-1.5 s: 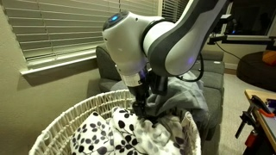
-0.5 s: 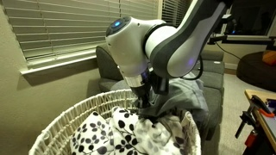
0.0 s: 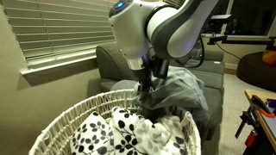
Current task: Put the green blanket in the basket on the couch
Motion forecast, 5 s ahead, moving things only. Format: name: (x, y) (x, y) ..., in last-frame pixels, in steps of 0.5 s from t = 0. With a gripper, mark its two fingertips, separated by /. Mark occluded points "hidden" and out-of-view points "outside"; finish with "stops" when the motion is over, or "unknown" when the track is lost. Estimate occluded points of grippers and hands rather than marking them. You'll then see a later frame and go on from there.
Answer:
green fringed blanket: (173, 93) (173, 92) (173, 90) (173, 89) (175, 88) stops
robot gripper: (145, 95)/(147, 93) (154, 83)/(155, 82) (162, 72)/(163, 71) (170, 64)/(172, 63) (179, 63)/(181, 62) (186, 63)/(189, 62) (188, 63)/(192, 61) (184, 61)/(190, 57) (180, 59)/(187, 55) (170, 62)/(178, 56) (157, 66)/(165, 60)

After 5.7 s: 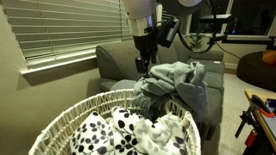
robot gripper: (145, 78)/(153, 71) (144, 84)/(152, 77) (147, 92)/(155, 84) (149, 96)/(157, 88) (152, 98)/(158, 89) (154, 98)/(159, 90) (155, 95)/(158, 90) (156, 91)/(158, 90) (162, 86)/(164, 84) (169, 80)/(170, 78) (173, 77)/(175, 76)

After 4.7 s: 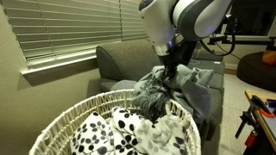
robot gripper: (171, 78)/(172, 77) (174, 77)/(176, 75) (175, 76)/(176, 75) (176, 76)/(178, 75) (171, 75)/(175, 73) (165, 74)/(172, 71) (159, 74)/(168, 70) (153, 75)/(162, 71) (148, 79)/(156, 75) (143, 87)/(152, 82) (138, 95)/(147, 89)

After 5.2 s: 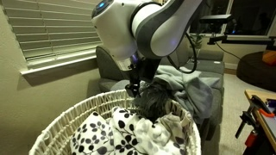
green fringed blanket: (177, 90) (177, 90) (177, 90) (177, 90) (177, 90) (177, 90) (177, 90) (177, 90) (177, 90) (179, 87) (182, 86)
robot gripper: (136, 98)/(145, 92) (135, 107)/(144, 100) (137, 106)/(146, 99) (140, 103)/(149, 97) (141, 107)/(150, 101) (141, 111)/(148, 104) (140, 108)/(143, 106) (140, 102)/(142, 100) (139, 96)/(141, 94) (145, 78)/(147, 77) (161, 69)/(163, 67)

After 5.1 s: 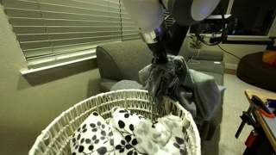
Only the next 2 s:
green fringed blanket: (183, 86) (189, 84) (191, 88) (192, 94) (192, 95)
robot gripper: (163, 68)/(165, 66) (176, 53)/(178, 52) (176, 51)/(182, 49) (176, 50)/(185, 47) (170, 52)/(179, 48)

